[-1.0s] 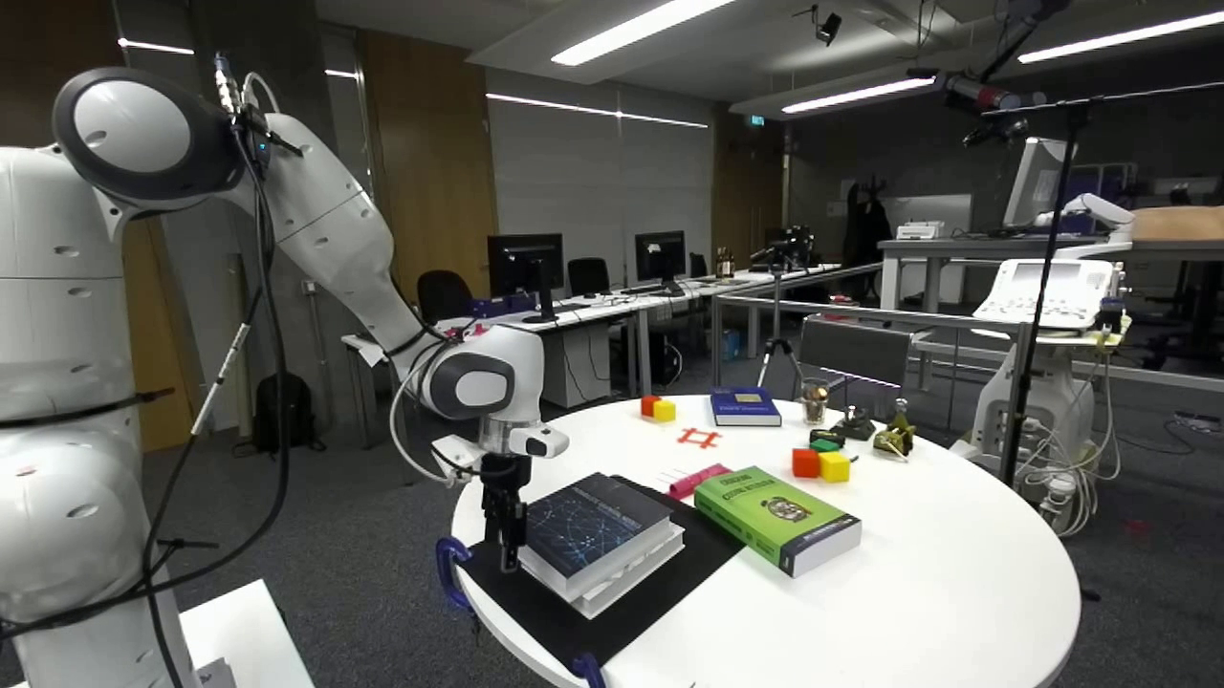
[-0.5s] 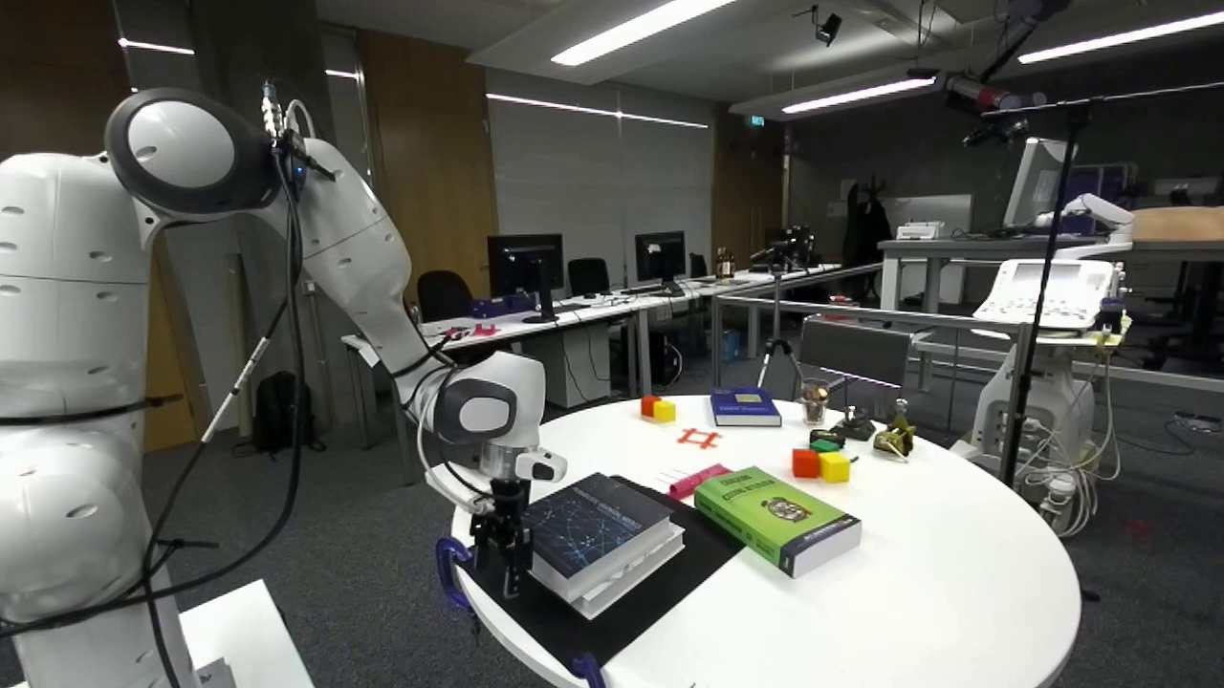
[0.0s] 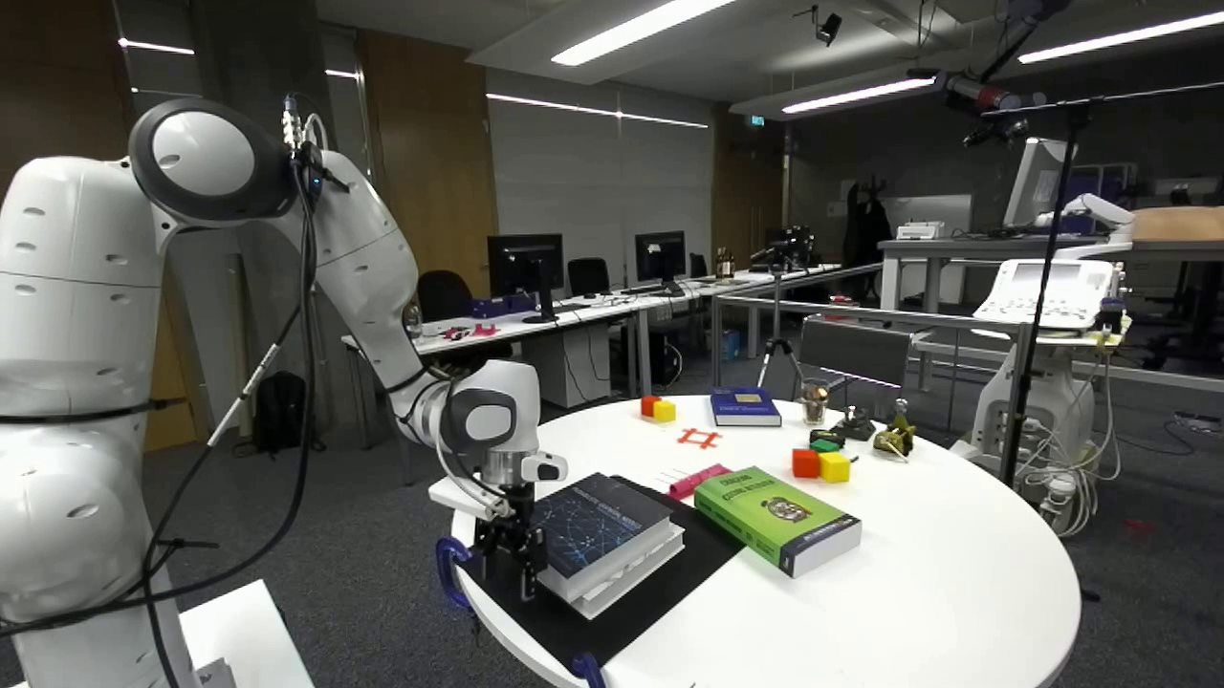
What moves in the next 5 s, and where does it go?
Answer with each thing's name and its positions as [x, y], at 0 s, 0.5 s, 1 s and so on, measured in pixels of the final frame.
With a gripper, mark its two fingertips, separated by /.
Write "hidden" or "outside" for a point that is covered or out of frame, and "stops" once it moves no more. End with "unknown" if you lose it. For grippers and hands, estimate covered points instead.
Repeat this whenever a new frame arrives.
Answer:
gripper: [529, 597]/[493, 579] [535, 588]/[501, 570] [536, 585]/[505, 567] [547, 580]/[515, 563] [554, 585]/[519, 569] [564, 583]/[528, 567] [568, 581]/[532, 565] [566, 583]/[535, 564] [564, 584]/[538, 563] [560, 583]/[535, 563] [538, 564]/[512, 548]

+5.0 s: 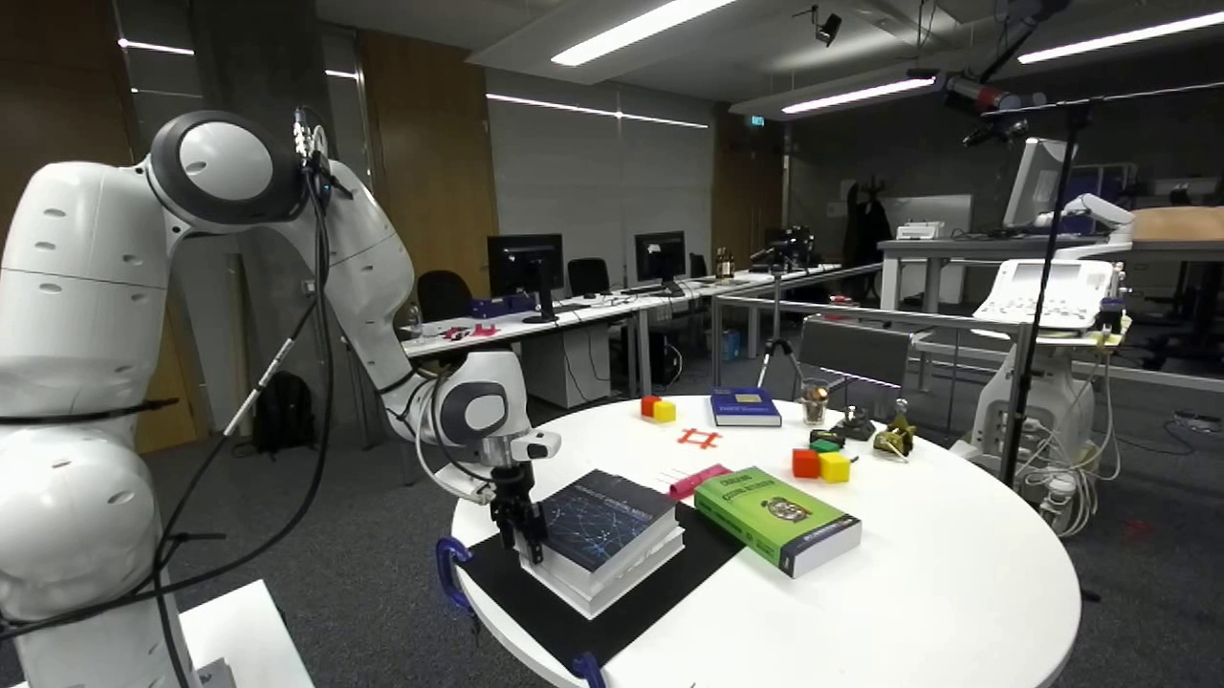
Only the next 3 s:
gripper: [538, 564]/[512, 548] [536, 555]/[508, 540] [546, 550]/[520, 537] [543, 553]/[517, 542] [533, 503]/[507, 497] [528, 429]/[505, 427] [514, 387]/[495, 390]

